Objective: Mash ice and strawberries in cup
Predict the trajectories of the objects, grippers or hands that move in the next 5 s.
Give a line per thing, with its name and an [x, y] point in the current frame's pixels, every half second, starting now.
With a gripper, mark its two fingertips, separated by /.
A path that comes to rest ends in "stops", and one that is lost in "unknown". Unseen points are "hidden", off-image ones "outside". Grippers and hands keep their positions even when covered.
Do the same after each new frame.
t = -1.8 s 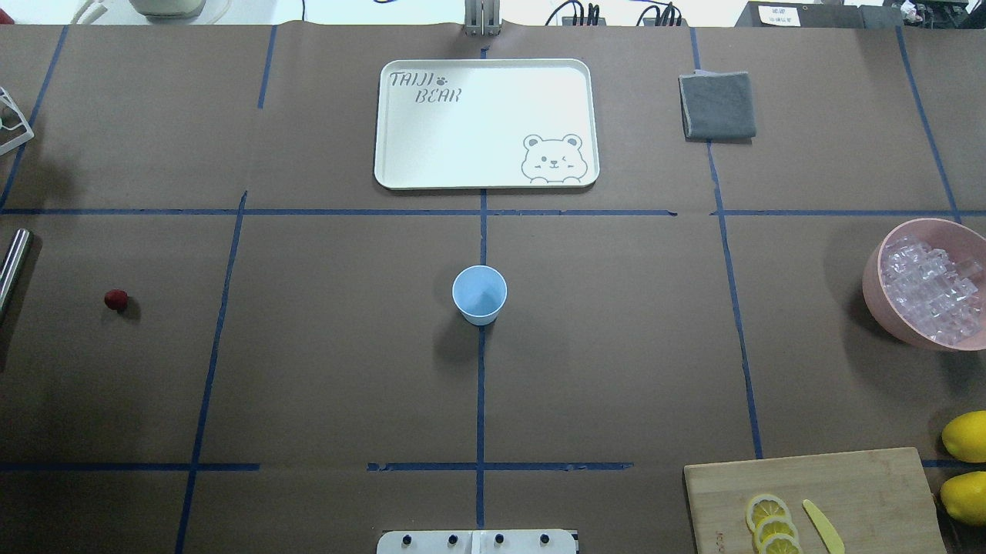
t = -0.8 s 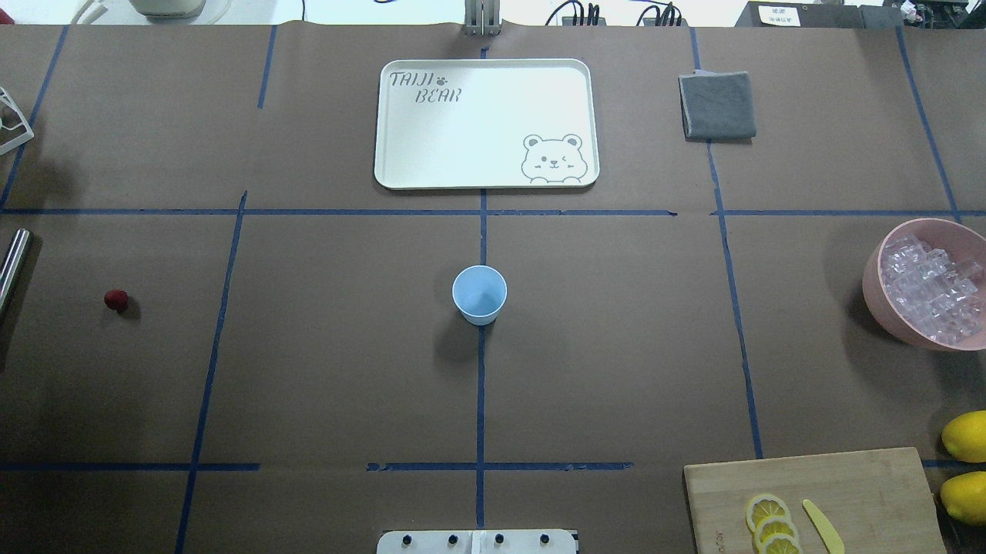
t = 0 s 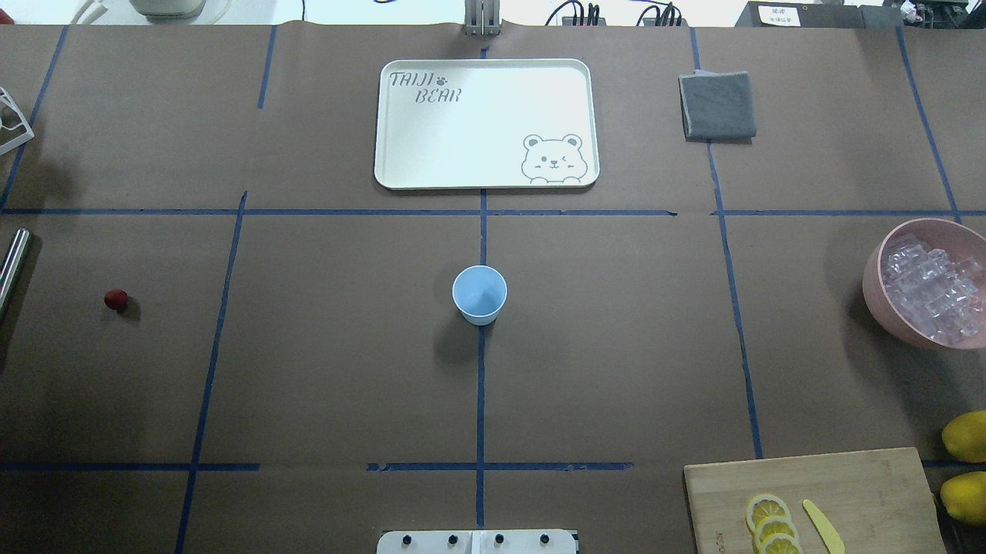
robot's right gripper: outside [962, 266]/outside [957, 272]/outside [954, 276]/outside [951, 280]/[982, 266] [957, 290]/outside [951, 296]/[979, 282] [950, 297]/[977, 283] [946, 295]/[973, 281] [946, 296]/[972, 283] [954, 294]/[965, 288]

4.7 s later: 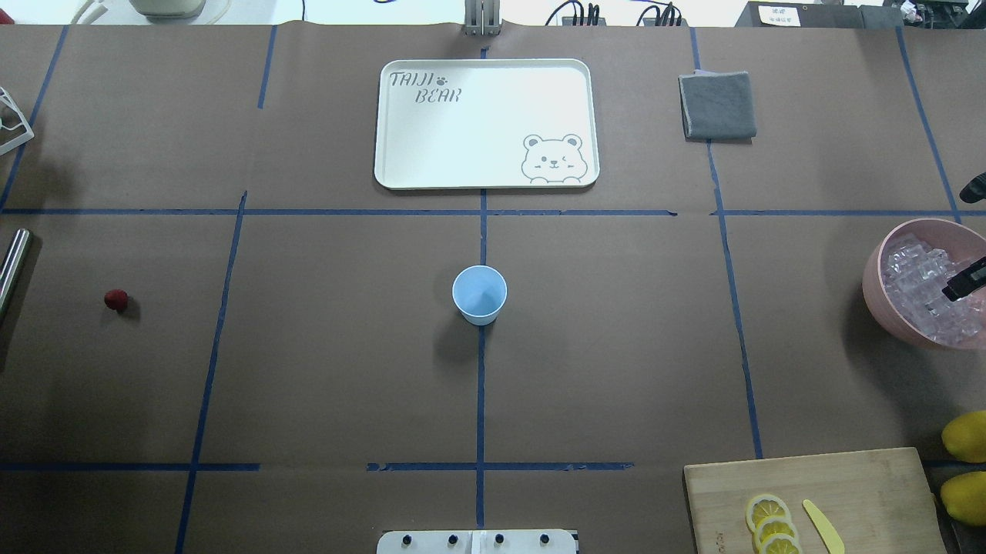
clear ice cube: [949, 299] hidden hidden hidden [780, 225] [664, 245] [549, 264] [486, 279] [482, 282] [479, 284] [478, 290]
robot's right gripper: [947, 296]/[971, 284] [958, 292]/[969, 286] outside [954, 227]/[968, 222] [774, 221]/[789, 219] [583, 258]/[598, 258] [496, 273]/[511, 274] [479, 277]/[494, 278] [476, 282]/[491, 283] [466, 279]/[481, 280] [465, 278]/[480, 279]

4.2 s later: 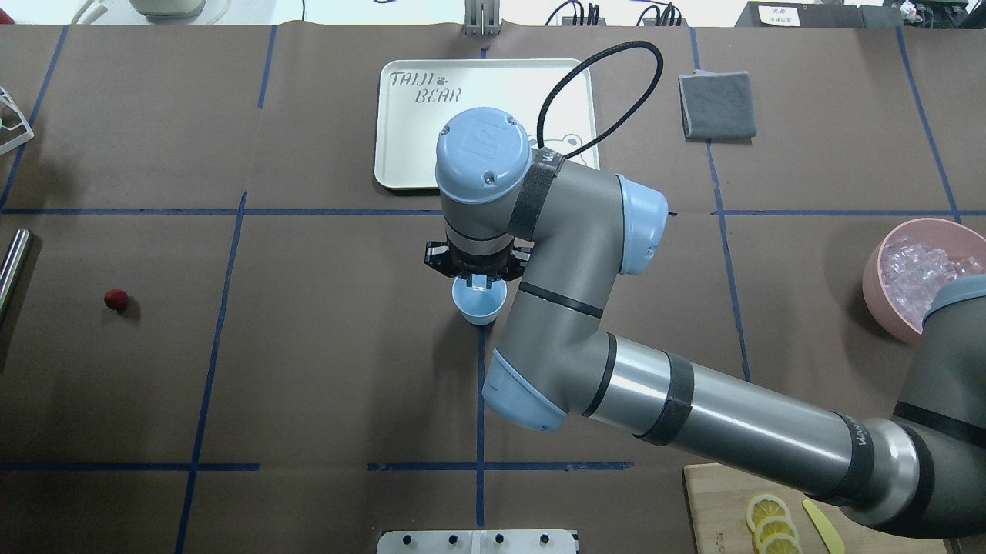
clear ice cube: [479, 282] [478, 287] [477, 292] [476, 298] stops
robot's right gripper: [472, 281]/[487, 282] [465, 278]/[480, 279] [460, 277]/[483, 279] [437, 272]/[500, 276] [435, 267]/[498, 272] [471, 237]/[537, 243] [629, 223]/[699, 223] [808, 236]/[875, 227] [916, 272]/[976, 251] [936, 286]/outside [934, 295]/[984, 273]

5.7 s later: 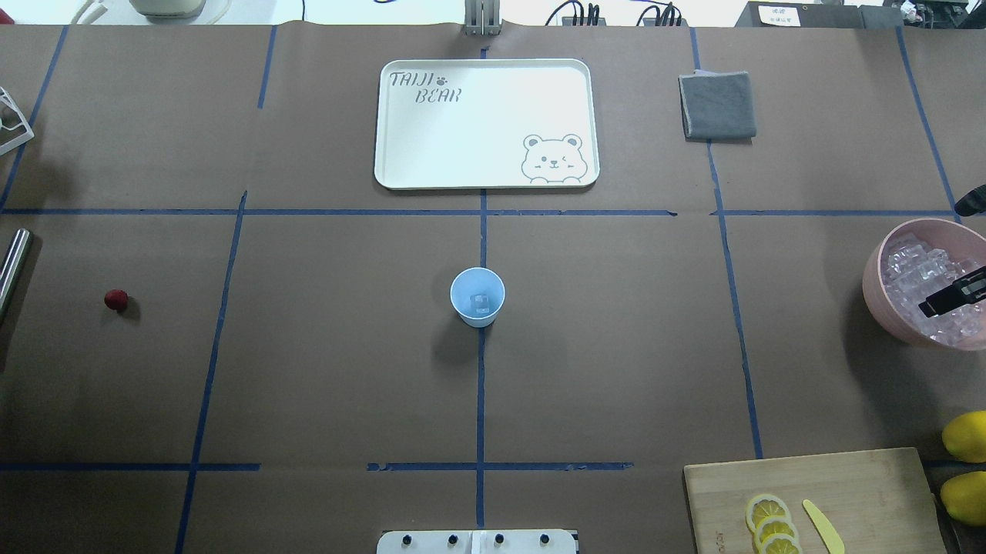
clear ice cube: [927, 320] [927, 320] [927, 320] [926, 319] [928, 306] [918, 262] [785, 228] [601, 265] [505, 273] [481, 278] [477, 284]
robot's right gripper: [924, 310]/[964, 292] [925, 317]/[958, 302] [926, 318]/[956, 305] [929, 318]/[944, 311] [929, 307]/[940, 302] [931, 258]/[943, 253] [771, 220]/[787, 219] [585, 267]/[601, 267] [496, 274]/[512, 275] [472, 278]/[487, 279] [470, 285]/[486, 286]

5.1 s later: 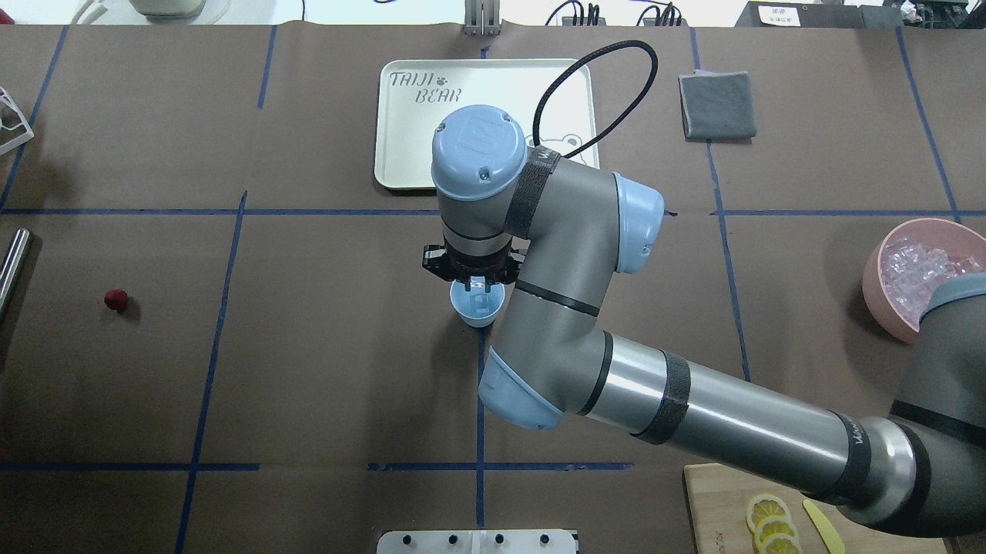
clear ice cube: [476, 285] [473, 285] [471, 294] [468, 303] stops
robot's right gripper: [470, 285]/[485, 286] [463, 284]/[482, 285] [458, 282]/[486, 284] [458, 282]/[486, 283] [440, 277]/[500, 281] [454, 254]/[520, 259] [621, 215]/[691, 222] [812, 219]/[882, 217] [894, 244]/[955, 241] [909, 264]/[968, 261] [909, 266]/[966, 259]

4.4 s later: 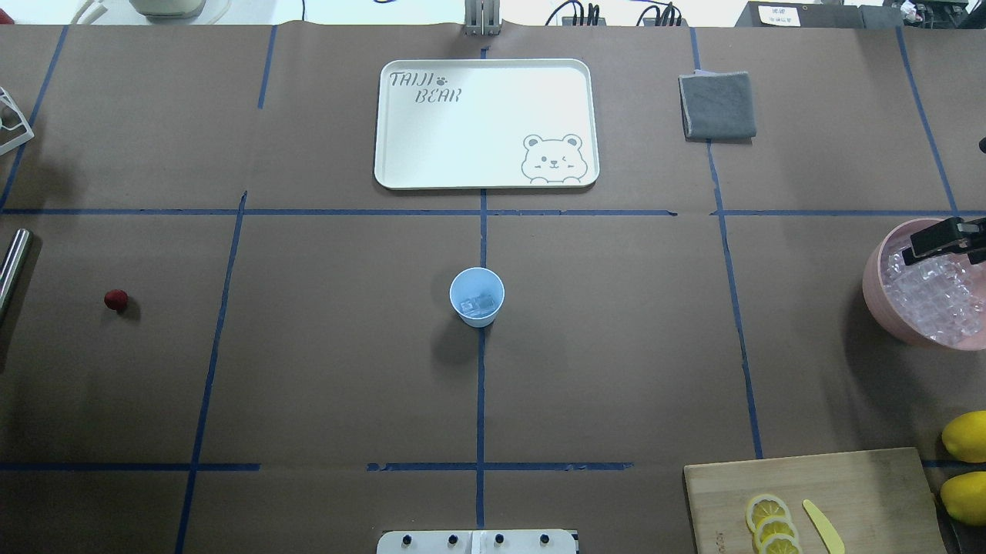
clear ice cube: [917, 275] [917, 275] [917, 275] [917, 275] [917, 275] [917, 275] [917, 275] [922, 266] [928, 257] [893, 217] [749, 217]
robot's right gripper: [906, 259]/[966, 258] [909, 267]/[967, 261] [909, 267]/[963, 255] [912, 273]/[962, 261] [911, 273]/[952, 263] [915, 274]/[947, 267] [914, 273]/[946, 266] [921, 271]/[935, 268] [925, 260]/[938, 258] [908, 220]/[922, 218] [740, 202]/[755, 203]

